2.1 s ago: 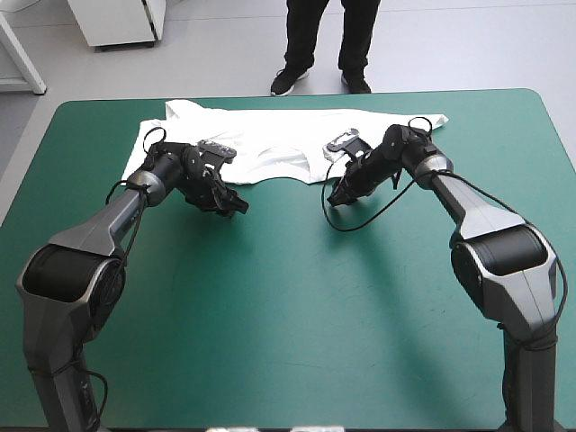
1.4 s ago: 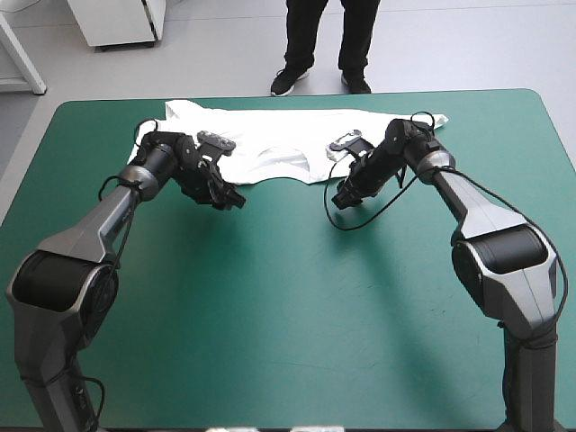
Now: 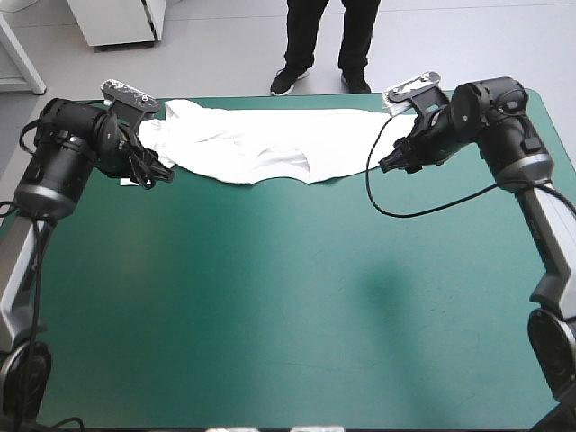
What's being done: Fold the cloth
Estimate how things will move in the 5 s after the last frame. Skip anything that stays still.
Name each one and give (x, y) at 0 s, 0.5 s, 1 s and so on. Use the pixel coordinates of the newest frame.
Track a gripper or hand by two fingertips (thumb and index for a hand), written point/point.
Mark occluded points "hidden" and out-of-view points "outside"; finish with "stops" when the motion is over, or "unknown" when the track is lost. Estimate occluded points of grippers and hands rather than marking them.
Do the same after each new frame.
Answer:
white T-shirt: (275, 142) (275, 142) (275, 142) (275, 142) (275, 142) (275, 142) (275, 142) (275, 142) (275, 142) (273, 136) (271, 128)
left gripper: (144, 187)/(155, 171) (140, 168)/(152, 151) (138, 174)/(158, 169) (144, 178)/(159, 178) (151, 178)/(157, 176) (155, 178)/(160, 176) (159, 178)/(164, 176) (159, 178)/(164, 176) (162, 180)/(167, 178) (125, 131)/(129, 128) (80, 73)/(84, 68)
right gripper: (412, 172)/(400, 145) (403, 165)/(391, 139) (412, 159)/(401, 133) (419, 158)/(407, 133) (424, 155)/(414, 133) (422, 150)/(414, 129) (410, 148)/(404, 127) (401, 151)/(397, 138) (390, 153)/(387, 147) (412, 95)/(409, 91) (441, 27)/(437, 22)

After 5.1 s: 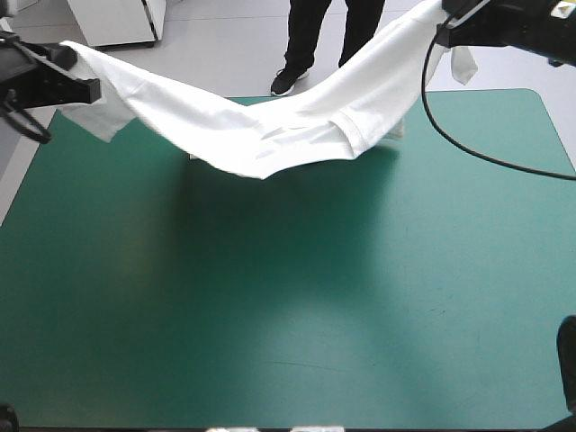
white T-shirt: (270, 126) (275, 185) (275, 243) (275, 247) (275, 251) (275, 254) (275, 257) stops
left gripper: (67, 56)/(70, 50) (0, 60)/(0, 55) (4, 68)/(4, 62) (55, 72)/(56, 66) (105, 76)/(107, 70) (155, 82)/(158, 77) (196, 104)/(199, 101) (168, 124)/(173, 108) (139, 144)/(148, 116) (126, 267)/(138, 235) (128, 341)/(143, 312)
right gripper: (449, 7)/(445, 2) (503, 5)/(500, 3) (488, 48)/(488, 39) (460, 67)/(460, 59) (433, 86)/(432, 80) (407, 103)/(406, 98) (393, 106)/(391, 102) (414, 118)/(409, 102) (435, 130)/(428, 103) (417, 225)/(404, 196) (430, 275)/(413, 244)

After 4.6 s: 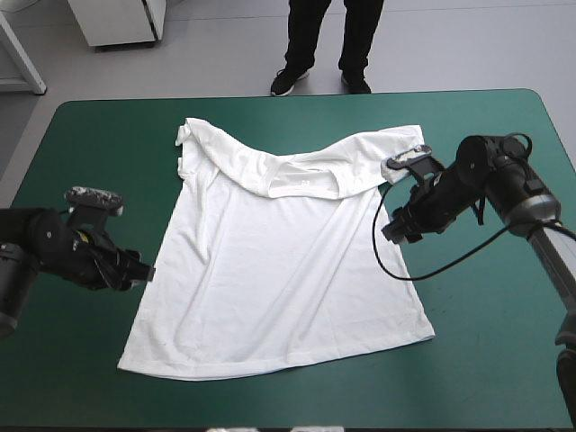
white T-shirt: (278, 257) (278, 257) (278, 257) (278, 257) (278, 257) (278, 257) (278, 257) (278, 257) (279, 255) (278, 213) (259, 191)
left gripper: (124, 288)/(137, 257) (129, 347)/(144, 319) (134, 358)/(147, 332) (138, 353)/(144, 344) (139, 352)/(143, 347) (139, 352)/(143, 347) (139, 352)/(143, 347) (139, 352)/(143, 347) (138, 346)/(143, 341) (126, 248)/(129, 243) (34, 71)/(38, 64)
right gripper: (413, 241)/(399, 212) (432, 278)/(414, 247) (434, 279)/(415, 247) (435, 288)/(415, 259) (431, 308)/(412, 282) (422, 328)/(404, 305) (413, 336)/(397, 314) (417, 337)/(400, 316) (409, 330)/(404, 326) (405, 239)/(400, 234) (470, 60)/(466, 54)

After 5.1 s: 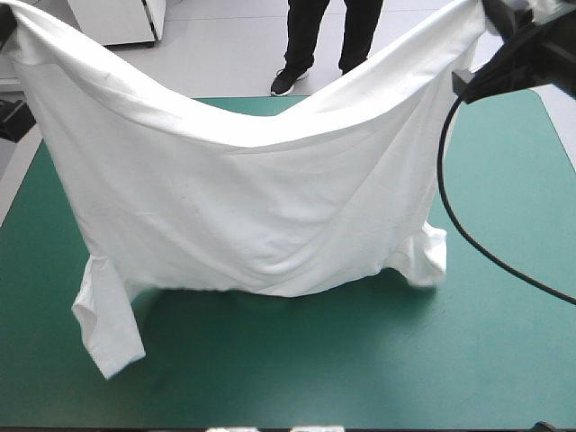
white T-shirt: (254, 185) (266, 166) (281, 93) (289, 52) (292, 77) (294, 119) (296, 149) (298, 182) (299, 220) (302, 247) (304, 257)
left gripper: (7, 18)/(11, 12) (4, 2)/(9, 0) outside outside outside (175, 91)/(178, 87) (169, 162)/(173, 158) (160, 234)/(165, 230) (146, 307)/(150, 302) (142, 341)/(147, 336) (137, 308)/(151, 276)
right gripper: (490, 7)/(486, 1) (493, 0)/(490, 0) outside outside outside (429, 100)/(427, 94) (442, 170)/(439, 165) (454, 241)/(451, 236) (467, 313)/(463, 308) (477, 363)/(472, 358) (475, 315)/(462, 284)

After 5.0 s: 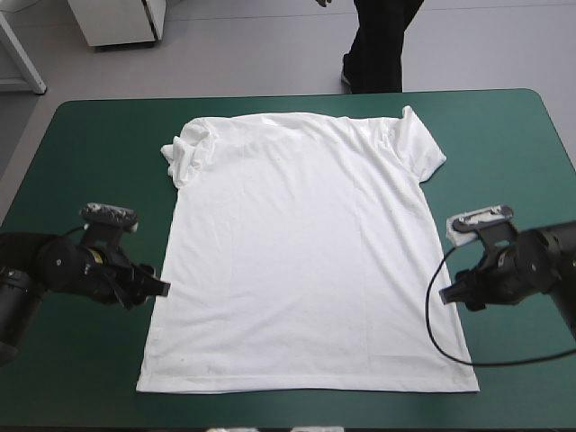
white T-shirt: (304, 257) (304, 257) (304, 257) (304, 257) (304, 257) (304, 257) (304, 257) (297, 242) (293, 199) (296, 171) (301, 147)
left gripper: (137, 304)/(151, 269) (161, 218)/(169, 191) (177, 208)/(178, 187) (179, 214)/(182, 193) (180, 218)/(184, 198) (180, 218)/(184, 198) (182, 218)/(186, 212) (168, 176)/(171, 171) (142, 108)/(145, 103) (131, 83)/(133, 76) (153, 70)/(155, 64)
right gripper: (474, 309)/(461, 275) (437, 209)/(427, 182) (425, 196)/(418, 173) (427, 197)/(420, 174) (426, 201)/(423, 182) (412, 211)/(431, 207) (410, 213)/(415, 210) (412, 165)/(414, 161) (434, 123)/(431, 118) (449, 76)/(447, 70) (439, 68)/(437, 62)
human hand: (330, 2)/(324, 6) (392, 39)/(389, 47) (418, 7)/(413, 13) outside outside outside outside outside outside outside outside

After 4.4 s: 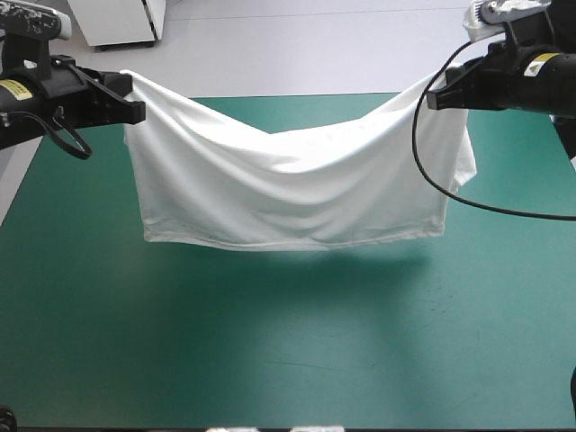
white T-shirt: (295, 175) (300, 152) (305, 129) (307, 128) (307, 157) (310, 180) (313, 204) (315, 229) (315, 241) stops
left gripper: (126, 85)/(129, 78) (148, 73)/(151, 67) (170, 60)/(173, 55) (184, 76)/(187, 72) (184, 143)/(188, 139) (181, 211)/(185, 207) (178, 251)/(182, 246) (172, 282)/(175, 277) (155, 285)/(167, 258) (167, 253)/(175, 227) (181, 240)/(188, 222)
right gripper: (451, 78)/(449, 72) (441, 70)/(439, 64) (431, 61)/(429, 55) (424, 82)/(422, 76) (425, 147)/(423, 142) (431, 210)/(428, 205) (440, 252)/(437, 248) (453, 281)/(450, 276) (459, 295)/(447, 266) (457, 271)/(445, 239) (453, 266)/(441, 234)

